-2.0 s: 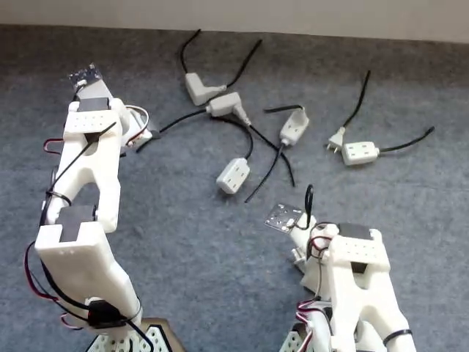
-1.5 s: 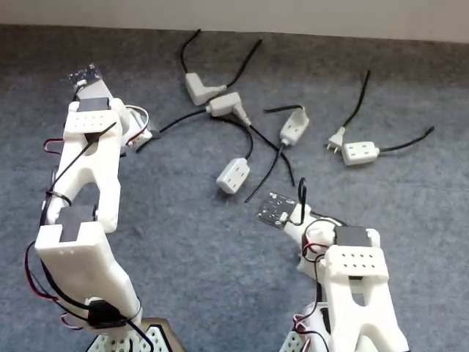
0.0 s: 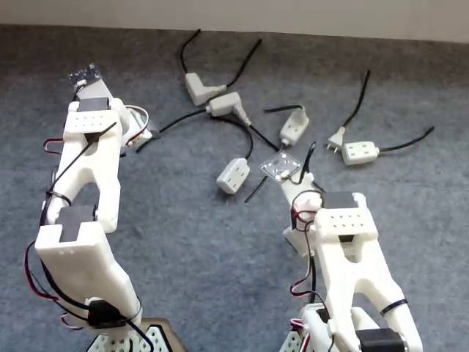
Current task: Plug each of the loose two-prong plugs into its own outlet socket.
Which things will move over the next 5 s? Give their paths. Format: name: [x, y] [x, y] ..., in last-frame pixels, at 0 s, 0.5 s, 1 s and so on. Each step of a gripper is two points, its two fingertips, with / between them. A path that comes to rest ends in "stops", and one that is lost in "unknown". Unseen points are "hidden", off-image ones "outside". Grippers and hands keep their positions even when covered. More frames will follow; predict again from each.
left gripper: [123, 154]/[159, 135] [123, 154]/[159, 135] [123, 154]/[159, 135] [124, 154]/[160, 135] [130, 153]/[167, 138] [135, 153]/[174, 140] [140, 153]/[180, 142] [161, 155]/[202, 149] [196, 139]/[236, 133] [210, 144]/[239, 156] [216, 148]/[243, 161]
right gripper: [303, 235]/[317, 226] [300, 237]/[314, 227] [297, 239]/[311, 228] [292, 238]/[306, 227] [281, 232]/[294, 220] [269, 225]/[283, 213] [254, 221]/[267, 208] [256, 219]/[267, 202] [279, 221]/[292, 205] [267, 205]/[281, 191] [268, 189]/[282, 177]

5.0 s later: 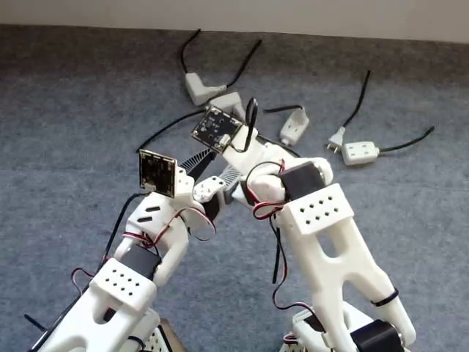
white outlet socket with black cord: hidden hidden [233, 175] [233, 175] [233, 175] [231, 176] [227, 179] stops
white two-prong plug with black cord: hidden hidden hidden [301, 175] [312, 175] [317, 177] [305, 181] [280, 177] [256, 168] [241, 164] [240, 164]
left gripper: [216, 148]/[243, 161] [216, 148]/[243, 158] [211, 146]/[240, 154] [204, 143]/[235, 149] [206, 153]/[240, 154] [210, 165]/[244, 162] [194, 166]/[227, 162] [156, 155]/[188, 147] [136, 144]/[163, 127] [125, 137]/[147, 116] [125, 137]/[147, 116]
right gripper: [268, 189]/[282, 177] [274, 181]/[289, 170] [274, 174]/[289, 164] [289, 172]/[306, 165] [303, 173]/[320, 167] [308, 175]/[326, 169] [296, 179]/[313, 172] [272, 176]/[288, 169] [248, 168]/[263, 160] [234, 164]/[247, 155] [233, 164]/[247, 155]

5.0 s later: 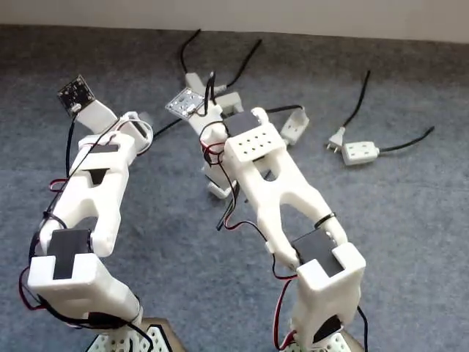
white outlet socket with black cord: [224, 180] hidden hidden hidden hidden hidden hidden [233, 190] [232, 182] [230, 165] [227, 153]
white two-prong plug with black cord: [240, 164] [236, 167] [232, 171] [232, 172] [229, 177] [226, 186] [233, 196] [241, 206] [243, 210] hidden hidden
right gripper: [233, 164]/[247, 155] [229, 168]/[243, 158] [225, 172]/[239, 162] [224, 172]/[238, 163] [222, 179]/[236, 170] [218, 187]/[232, 178] [226, 182]/[242, 178] [233, 178]/[252, 178] [231, 174]/[251, 174] [227, 164]/[246, 161] [223, 155]/[241, 148]

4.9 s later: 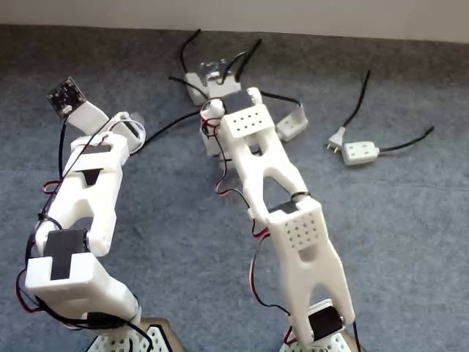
white outlet socket with black cord: [227, 153] hidden hidden [213, 138] stops
white outlet socket with black cord: [360, 153] [360, 153] [360, 153] [360, 153] [360, 153] [360, 153] [360, 153] [359, 154] [344, 158] [319, 153] hidden
right gripper: [223, 155]/[241, 150] [222, 153]/[239, 141] [227, 144]/[245, 129] [270, 105]/[292, 88] [373, 63]/[382, 39] [402, 124]/[430, 138] [371, 134]/[396, 153] [362, 141]/[380, 162] [348, 144]/[362, 161] [316, 140]/[336, 147] [288, 153]/[310, 148]

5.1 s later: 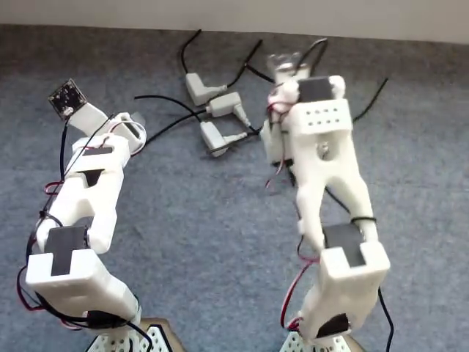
white outlet socket with black cord: hidden hidden [287, 161] [287, 158] [282, 139] [278, 169] [274, 208] [274, 232] [275, 234] [263, 246] [258, 253]
right gripper: [282, 156]/[305, 149] [265, 183]/[280, 165] [284, 171]/[292, 150] [284, 168]/[292, 147] [278, 150]/[290, 130] [273, 178]/[290, 161] [268, 217]/[287, 202] [277, 238]/[299, 227] [281, 242]/[304, 232] [256, 257]/[278, 242] [249, 262]/[271, 245]

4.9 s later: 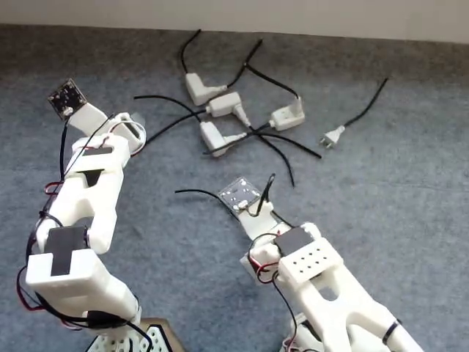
white two-prong plug with black cord: [332, 136] [332, 136] [332, 136] [332, 136] [332, 136] [332, 136] [331, 146] [345, 150] [371, 145] [361, 158] hidden
left gripper: [120, 138]/[142, 116] [120, 138]/[142, 116] [120, 138]/[142, 116] [120, 138]/[142, 116] [120, 138]/[142, 116] [120, 138]/[142, 116] [120, 138]/[142, 116] [120, 137]/[142, 115] [120, 136]/[142, 114] [120, 136]/[142, 113] [137, 135]/[162, 115]
right gripper: [250, 262]/[272, 245] [246, 263]/[268, 245] [316, 204]/[344, 198] [336, 149]/[362, 161] [333, 132]/[355, 149] [329, 130]/[350, 147] [326, 140]/[342, 151] [340, 143]/[354, 149] [365, 140]/[380, 142] [354, 155]/[370, 152] [327, 164]/[345, 155]

